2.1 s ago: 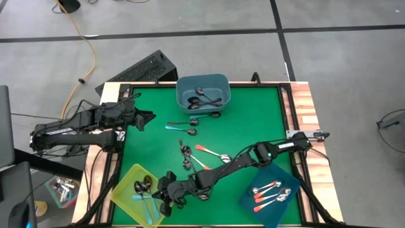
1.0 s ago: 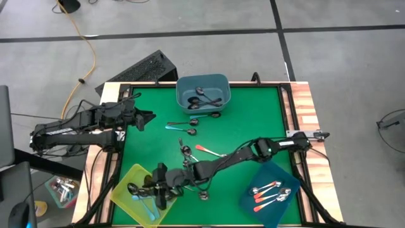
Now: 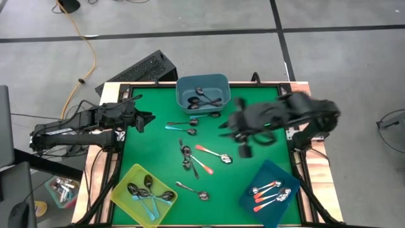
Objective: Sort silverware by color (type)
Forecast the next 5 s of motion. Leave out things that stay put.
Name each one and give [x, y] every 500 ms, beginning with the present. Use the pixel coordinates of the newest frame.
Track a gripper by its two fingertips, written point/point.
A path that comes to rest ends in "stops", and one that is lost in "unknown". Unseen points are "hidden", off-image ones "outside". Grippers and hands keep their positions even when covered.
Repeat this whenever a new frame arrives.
robot's left gripper: [152, 114]/[155, 117] [155, 109]/[157, 112] [163, 107]/[165, 112] [161, 99]/[163, 102] [159, 103]/[161, 107] [158, 102]/[161, 105] [158, 102]/[161, 105] [158, 103]/[161, 106] [159, 103]/[162, 107] [161, 107]/[163, 111] [160, 109]/[163, 114]
robot's right gripper: [219, 136]/[218, 129] [242, 117]/[243, 110] [231, 125]/[233, 119] [227, 117]/[228, 111] [224, 121]/[226, 116] [216, 131]/[217, 126] [202, 139]/[204, 132] [191, 155]/[190, 147] [191, 156]/[194, 149] [189, 163]/[193, 157] [187, 164]/[192, 158]

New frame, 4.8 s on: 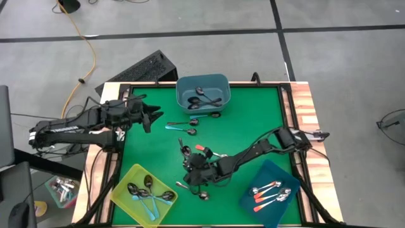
large all-black spoon: [190, 161] [190, 161] [189, 160] [185, 160] [182, 159] [182, 133] [193, 99] [200, 92] [202, 96] stops
robot's left gripper: [160, 108]/[163, 113] [160, 109]/[163, 113] [160, 109]/[163, 113] [160, 109]/[163, 113] [160, 109]/[163, 113] [161, 110]/[163, 114] [159, 110]/[162, 114] [157, 105]/[160, 109] [155, 101]/[158, 105] stops
robot's right gripper: [185, 164]/[189, 158] [188, 163]/[193, 158] [190, 166]/[194, 161] [194, 165]/[196, 163] [188, 166]/[188, 166] [180, 137]/[180, 137] [205, 94]/[205, 94] [200, 94]/[200, 94] [202, 100]/[202, 99] [203, 97]/[204, 96] [204, 95]/[205, 95]

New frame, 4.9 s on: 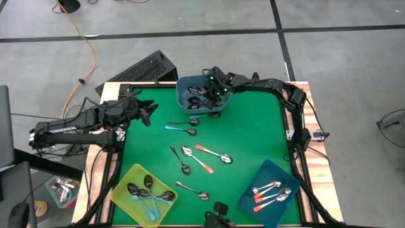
robot's left gripper: [154, 101]/[158, 105] [154, 101]/[158, 105] [154, 101]/[158, 105] [154, 101]/[158, 105] [158, 105]/[160, 109] [156, 109]/[157, 114] [155, 112]/[155, 117] [155, 113]/[155, 119] [155, 113]/[155, 119] [154, 110]/[155, 115] [151, 103]/[154, 108]
robot's right gripper: [203, 96]/[203, 95] [208, 101]/[208, 100] [206, 100]/[207, 98] [203, 99]/[206, 94] [199, 90]/[201, 84] [218, 113]/[219, 106] [206, 164]/[209, 157] [194, 193]/[197, 186] [192, 196]/[195, 189] [200, 179]/[203, 172] [209, 168]/[212, 161]

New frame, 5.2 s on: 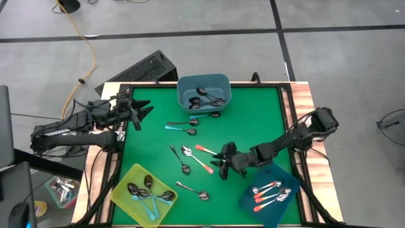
silver spoon with orange handle: [215, 154] [215, 154] [215, 153] [216, 153] [217, 153] [219, 150] [219, 149] [215, 147] [230, 159] [245, 172] [264, 185]
robot's right gripper: [210, 162]/[212, 157] [204, 148]/[207, 142] [209, 156]/[211, 151] [208, 156]/[210, 150] [211, 152]/[213, 146] [215, 152]/[218, 147] [217, 149]/[217, 149] [211, 146]/[211, 146] [216, 137]/[217, 136] [245, 167]/[245, 167] [264, 191]/[264, 191]

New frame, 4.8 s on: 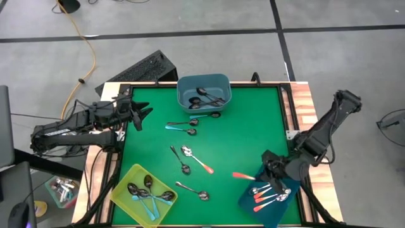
silver spoon with orange handle: [254, 179] [277, 193] [273, 189] [269, 188] [264, 187] stops
robot's right gripper: [255, 182]/[255, 181] [276, 197]/[276, 196] [273, 196]/[273, 195] [265, 193]/[265, 192] [261, 190]/[261, 190] [263, 193]/[261, 188] [258, 194]/[258, 189] [220, 166]/[220, 162] [194, 160]/[195, 155] [204, 130]/[204, 125] [206, 127]/[206, 126]

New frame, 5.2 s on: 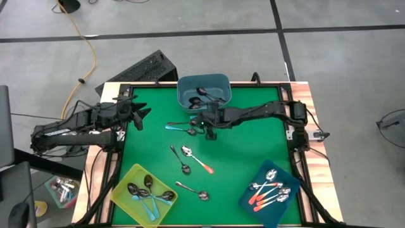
small black spoon with blue handle: [206, 116] [206, 116] [206, 116] [206, 116] hidden hidden hidden hidden hidden hidden [213, 144]
robot's right gripper: [205, 121]/[205, 120] [204, 118]/[204, 118] [206, 115]/[206, 115] [206, 112]/[206, 112] [205, 114]/[205, 114] [206, 132]/[206, 132] [201, 152]/[201, 150] [214, 164]/[210, 157] [216, 153]/[210, 146] [216, 150]/[210, 144] [212, 147]/[211, 144]

